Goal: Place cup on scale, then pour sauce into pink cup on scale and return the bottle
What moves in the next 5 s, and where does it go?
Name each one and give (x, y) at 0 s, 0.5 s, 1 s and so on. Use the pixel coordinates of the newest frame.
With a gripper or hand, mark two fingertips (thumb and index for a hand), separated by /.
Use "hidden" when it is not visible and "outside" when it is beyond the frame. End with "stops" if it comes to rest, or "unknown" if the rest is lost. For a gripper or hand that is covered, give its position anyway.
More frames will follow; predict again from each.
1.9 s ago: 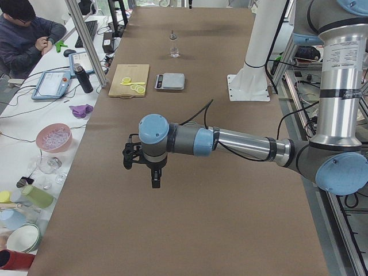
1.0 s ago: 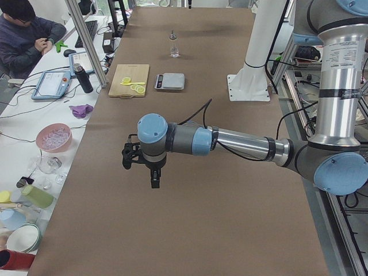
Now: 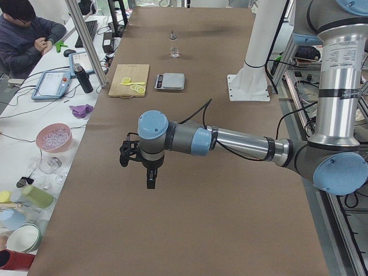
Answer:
pink cup: hidden hidden hidden (148, 130) (148, 130) (148, 130) (148, 130) (148, 123) (149, 106) (155, 89) (166, 70)
robot's left gripper: (151, 187)/(153, 167) (144, 180)/(149, 160) (133, 165)/(140, 146) (132, 144)/(141, 129) (137, 138)/(144, 124) (137, 142)/(144, 130) (141, 138)/(147, 127) (144, 131)/(145, 130) (144, 113)/(144, 113) (158, 85)/(158, 85) (167, 72)/(167, 72)

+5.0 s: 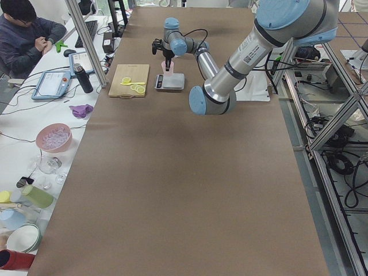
robot's left gripper: (168, 72)/(168, 71) (168, 75)/(169, 74) (169, 76)/(169, 76) (169, 77)/(169, 77) (168, 75)/(170, 67) (158, 83)/(163, 73) (137, 111)/(146, 101) (121, 160)/(133, 146) (125, 187)/(137, 169) (127, 189)/(139, 172) (131, 191)/(142, 172)
robot's right gripper: (183, 7)/(183, 2) (183, 7)/(183, 2) (183, 7)/(183, 2) (183, 7)/(183, 2) (183, 7)/(182, 2) (181, 7)/(179, 2) (178, 10)/(174, 6) (179, 13)/(174, 9) (181, 18)/(175, 14) (182, 23)/(175, 20) (181, 31)/(173, 27)

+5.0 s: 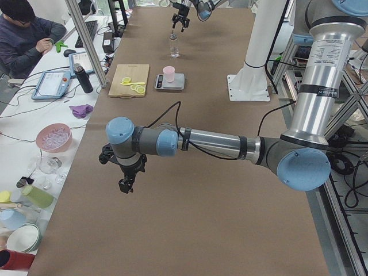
robot's left gripper: (131, 191)/(142, 173) (132, 191)/(143, 173) (133, 192)/(144, 173) (134, 192)/(144, 173) (134, 192)/(144, 173) (134, 192)/(144, 174) (134, 192)/(144, 174) (134, 192)/(144, 173) (134, 191)/(144, 173) (135, 192)/(145, 174) (142, 193)/(152, 175)
robot's right gripper: (181, 32)/(173, 28) (181, 42)/(173, 38) (178, 47)/(171, 42) (178, 48)/(170, 44) (177, 51)/(169, 46) (177, 51)/(169, 47) (177, 52)/(170, 48) (176, 52)/(170, 49) (175, 50)/(170, 47) (174, 49)/(169, 46) (170, 51)/(165, 48)

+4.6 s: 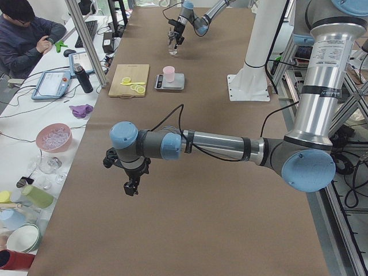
clear glass sauce bottle: (172, 43) (169, 44) (166, 44) (167, 46) (168, 47) (169, 48) (170, 49) (171, 49) (171, 48) (172, 50) (171, 54)
robot's left gripper: (136, 193)/(147, 174) (143, 193)/(153, 175) (144, 194)/(154, 175) (145, 195)/(154, 176) (147, 197)/(156, 178) (151, 201)/(160, 181) (155, 204)/(163, 184) (155, 205)/(163, 185) (156, 206)/(164, 186) (158, 208)/(166, 188) (159, 209)/(166, 189)

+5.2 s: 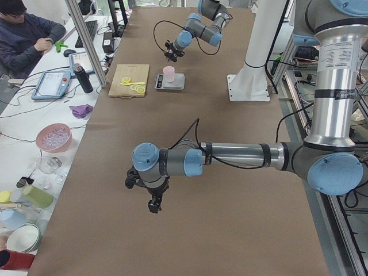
clear glass sauce bottle: (170, 56) (171, 57) (171, 58) (171, 58) (171, 59) (171, 56) (172, 51) (173, 47) (171, 42) (169, 37) (171, 38)
hand on the left: (49, 39)/(52, 44) (49, 39)/(52, 44) (47, 38)/(49, 43) (40, 36)/(43, 41) (33, 34)/(36, 39) outside outside outside outside (46, 2)/(52, 3) (45, 2)/(51, 3)
hand on the right: (46, 48)/(43, 55) (46, 48)/(43, 55) (45, 47)/(42, 54) (41, 46)/(41, 53) (38, 45)/(40, 51) outside outside outside outside (46, 2)/(41, 0) (45, 2)/(41, 0)
robot's right gripper: (175, 55)/(168, 50) (176, 53)/(168, 48) (177, 50)/(169, 45) (177, 49)/(169, 44) (177, 48)/(170, 43) (176, 50)/(169, 45) (175, 53)/(168, 48) (176, 48)/(170, 42) (173, 46)/(167, 41) (172, 45)/(166, 40) (174, 43)/(167, 40)

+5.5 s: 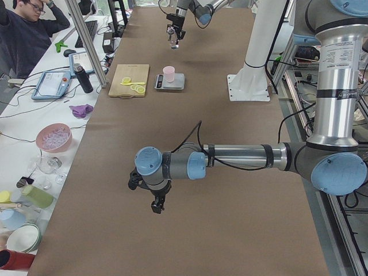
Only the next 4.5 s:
clear glass sauce bottle: (173, 38) (173, 41) (173, 44) stops
hand on the left: (44, 2)/(49, 2) (41, 25)/(46, 29) (39, 47)/(42, 53) (42, 49)/(46, 53) (45, 51)/(50, 54) (47, 52)/(51, 54) (47, 52)/(51, 54) (46, 52)/(51, 54) (45, 51)/(50, 53) (42, 40)/(44, 44)
hand on the right: (44, 2)/(40, 1) (38, 4)/(35, 1) (32, 5)/(29, 1) (29, 6)/(25, 2) (25, 7)/(21, 3) (26, 7)/(21, 3) (29, 7)/(24, 3) (32, 14)/(29, 11) (40, 48)/(38, 53) (42, 48)/(40, 56)

